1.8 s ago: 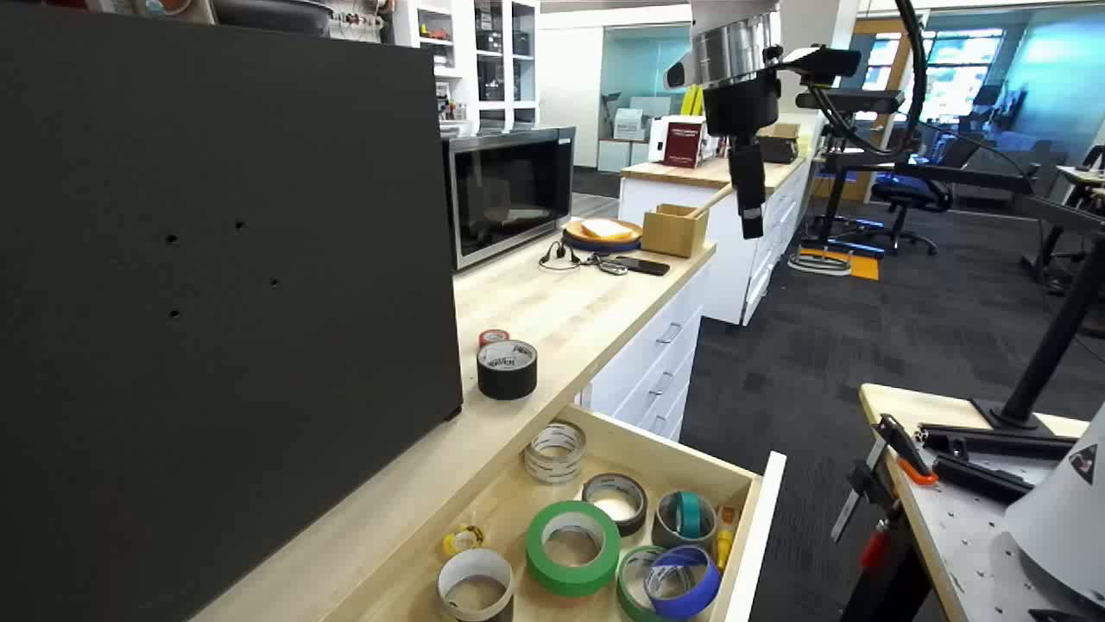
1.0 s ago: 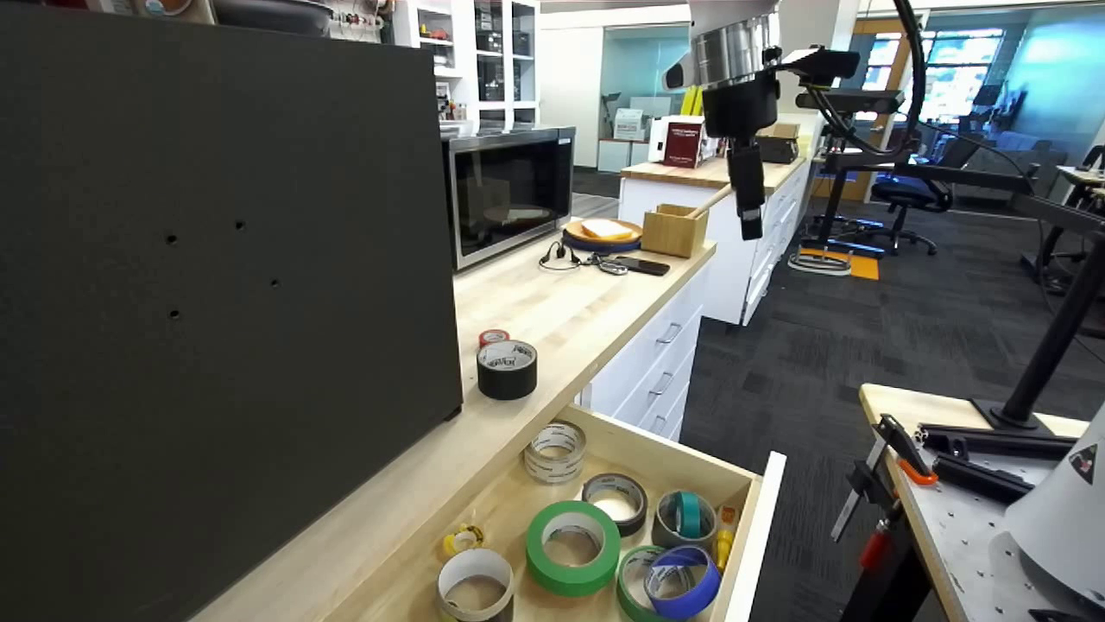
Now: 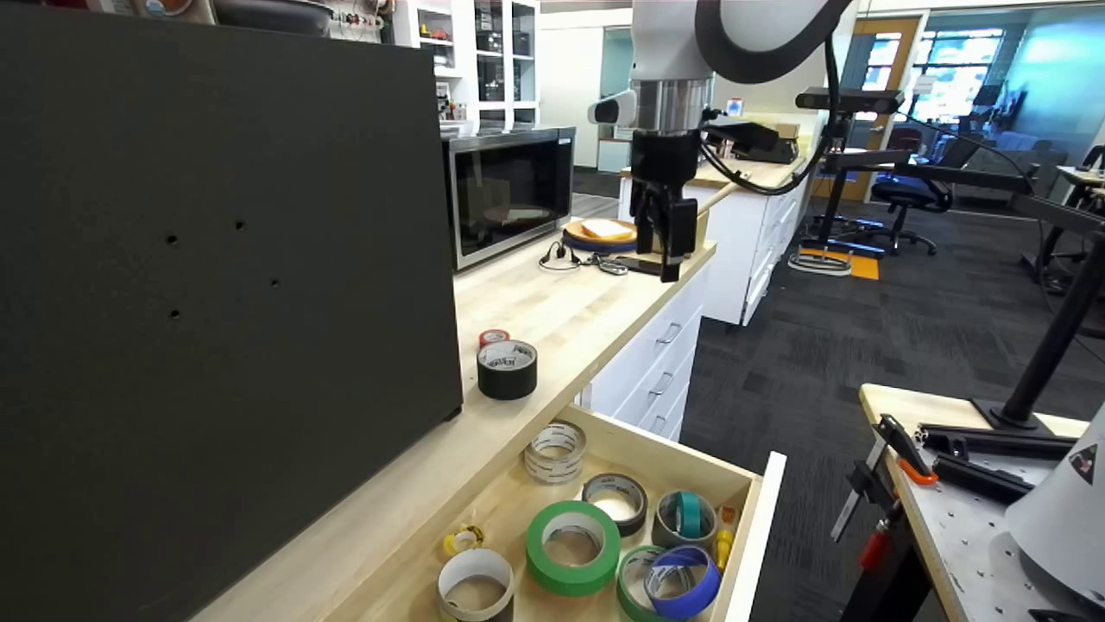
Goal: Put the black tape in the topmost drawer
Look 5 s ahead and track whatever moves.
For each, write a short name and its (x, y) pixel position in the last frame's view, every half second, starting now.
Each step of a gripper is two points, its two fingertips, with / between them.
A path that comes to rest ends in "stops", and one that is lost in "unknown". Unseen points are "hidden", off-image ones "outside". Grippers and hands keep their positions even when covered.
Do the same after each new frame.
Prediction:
gripper: (645, 252)/(668, 279) (632, 263)/(659, 290) (631, 264)/(658, 291) (583, 281)/(617, 312) (547, 299)/(590, 328) (507, 315)/(553, 342) (493, 333)/(538, 359) (498, 348)/(544, 372) (513, 351)/(558, 375) (520, 358)/(565, 381) (525, 376)/(557, 392)

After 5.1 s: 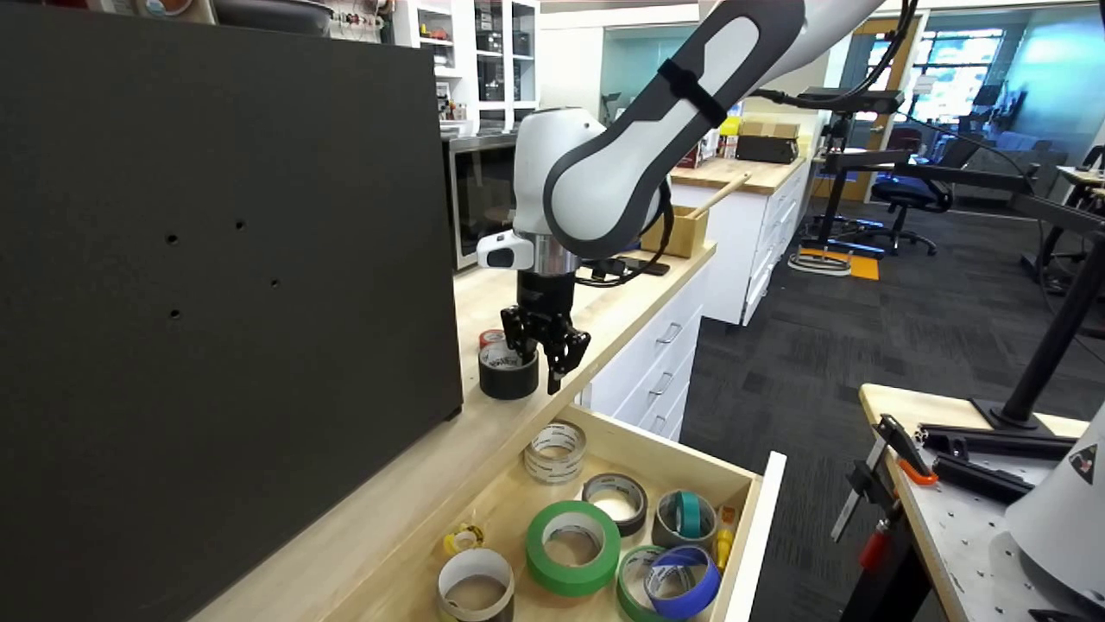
black tape roll: (508, 370) (515, 356) (540, 347) (585, 362) (608, 404) (614, 456) (620, 508) (627, 563) (634, 606) hidden hidden
gripper: (527, 379)/(553, 392) (530, 369)/(534, 371) (554, 350)/(558, 352) (621, 367)/(626, 369) (634, 411)/(639, 413) (643, 464)/(650, 466) (654, 513)/(661, 514) (661, 574)/(669, 576) outside outside outside

